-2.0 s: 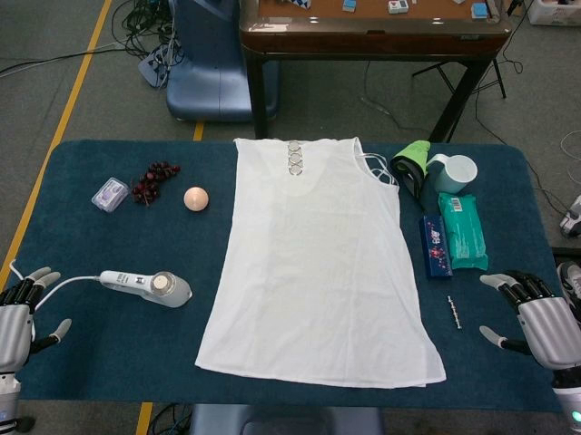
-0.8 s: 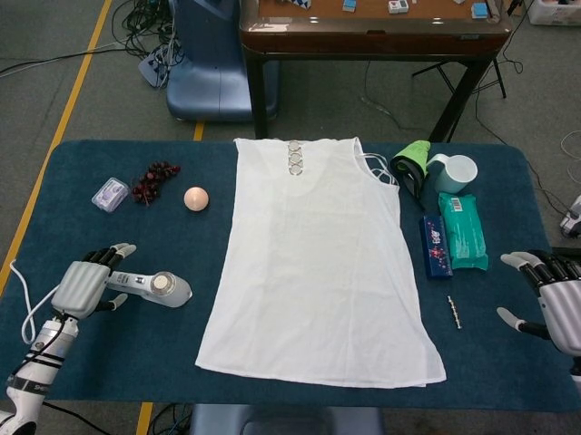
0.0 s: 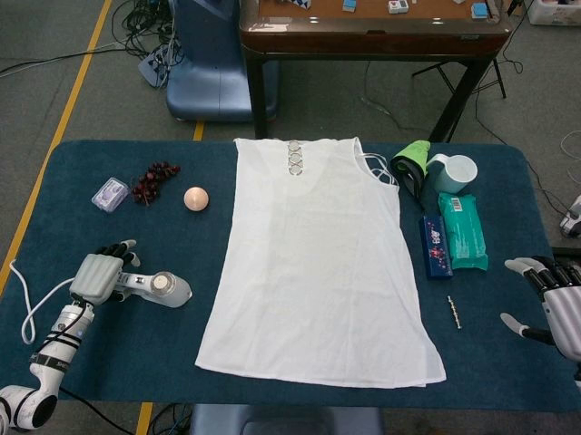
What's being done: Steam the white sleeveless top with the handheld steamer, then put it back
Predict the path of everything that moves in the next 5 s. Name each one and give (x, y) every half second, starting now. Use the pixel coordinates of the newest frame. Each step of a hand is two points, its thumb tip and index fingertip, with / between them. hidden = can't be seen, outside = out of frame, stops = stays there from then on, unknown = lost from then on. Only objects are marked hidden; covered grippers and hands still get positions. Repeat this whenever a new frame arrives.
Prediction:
white handheld steamer: (149, 287) (149, 287) (150, 287) (157, 285) (161, 278) (167, 273) (186, 274) (220, 282) (243, 286) (252, 284) (256, 283)
left robot hand: (129, 292)/(138, 264) (128, 292)/(136, 273) (129, 292)/(136, 274) (138, 290)/(143, 271) (143, 287)/(147, 268) (151, 285)/(154, 265) (169, 286)/(173, 264) (201, 291)/(208, 270) (225, 293)/(233, 272) (234, 291)/(242, 270) (239, 289)/(247, 268)
right robot hand: (501, 314)/(506, 263) (504, 316)/(508, 265) (505, 319)/(508, 266) (506, 320)/(512, 268) (499, 323)/(501, 271) (483, 327)/(480, 276) (462, 330)/(454, 279) (420, 339)/(403, 285) (380, 361)/(357, 307) (367, 366)/(345, 318) (361, 356)/(338, 323)

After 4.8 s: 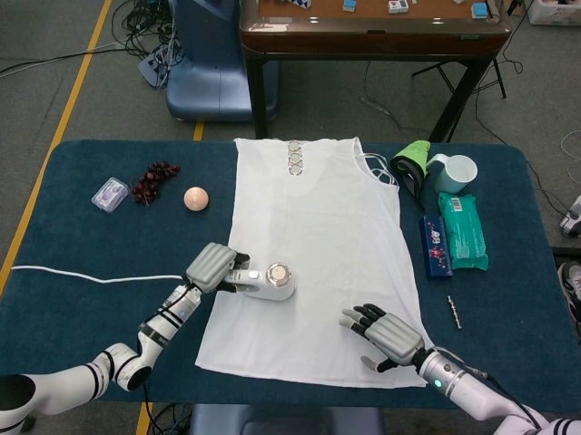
white handheld steamer: (256, 282) (257, 285) (261, 289) (269, 295) (263, 297) (263, 300) (266, 287) (268, 285) (270, 292) (269, 295) (266, 284)
left robot hand: (238, 288)/(246, 267) (240, 291)/(248, 270) (245, 296)/(253, 275) (252, 302)/(261, 280) (246, 304)/(255, 283) (246, 307)/(255, 286) (251, 294)/(260, 273) (252, 292)/(262, 272) (253, 299)/(263, 277) (252, 301)/(262, 280) (249, 291)/(259, 270)
right robot hand: (362, 358)/(340, 322) (360, 354)/(336, 326) (359, 353)/(334, 330) (360, 357)/(334, 335) (360, 359)/(334, 337) (361, 361)/(335, 339) (361, 366)/(334, 344) (361, 360)/(335, 338) stops

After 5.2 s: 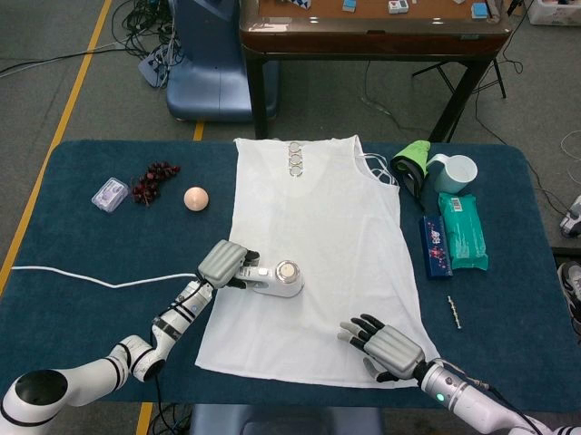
white handheld steamer: (264, 278) (267, 293) (270, 302) (271, 296) (270, 303) (274, 312) (280, 311) (271, 299) (252, 293) (231, 282) (187, 272)
left robot hand: (248, 285)/(257, 265) (251, 300)/(261, 278) (253, 308)/(264, 287) (254, 300)/(264, 279) (254, 306)/(264, 286) (257, 314)/(268, 294) (264, 313)/(274, 293) (256, 302)/(265, 282) (237, 296)/(246, 275) (215, 287)/(223, 267) (171, 280)/(176, 260)

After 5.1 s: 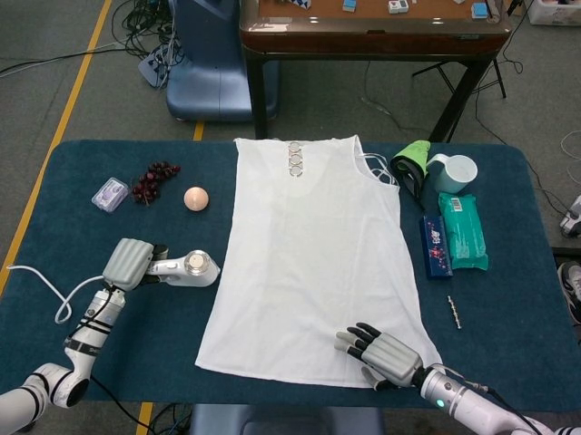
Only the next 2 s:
white handheld steamer: (177, 270) (164, 271) stops
left robot hand: (162, 279)/(165, 259) (150, 281)/(154, 259) (147, 284)/(158, 247) (142, 285)/(149, 231) (123, 283)/(117, 228)
right robot hand: (363, 368)/(335, 346) (363, 368)/(335, 345) (362, 367)/(334, 344) (361, 364)/(334, 342) (391, 337)/(368, 302)

